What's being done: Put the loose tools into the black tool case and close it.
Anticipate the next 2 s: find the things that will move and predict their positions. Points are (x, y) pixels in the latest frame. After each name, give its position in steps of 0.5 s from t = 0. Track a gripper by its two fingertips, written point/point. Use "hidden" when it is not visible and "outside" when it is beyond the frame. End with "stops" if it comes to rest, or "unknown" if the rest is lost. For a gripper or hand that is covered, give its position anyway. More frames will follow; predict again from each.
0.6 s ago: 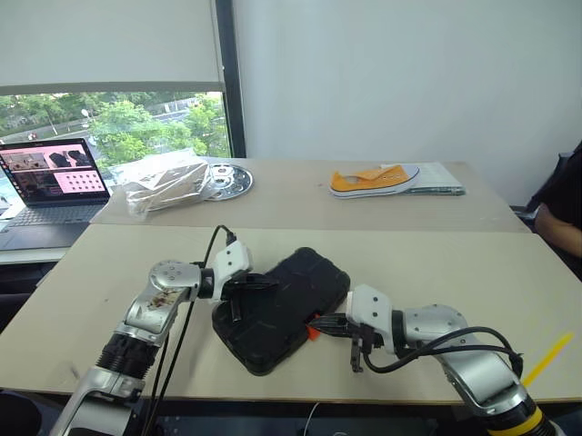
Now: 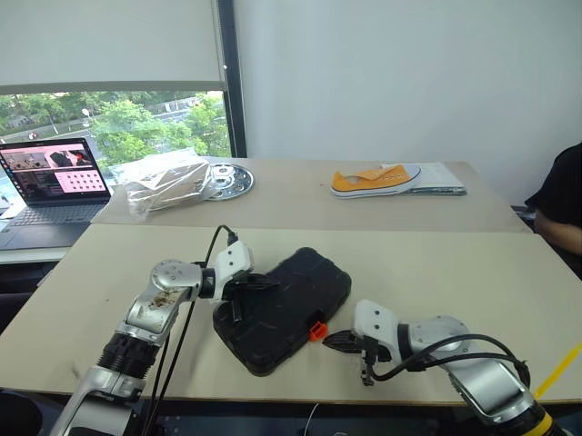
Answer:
right gripper: (323, 343)/(323, 341) (319, 339)/(319, 336) (312, 316)/(312, 313) (323, 337)/(323, 334) (315, 330)/(315, 327)

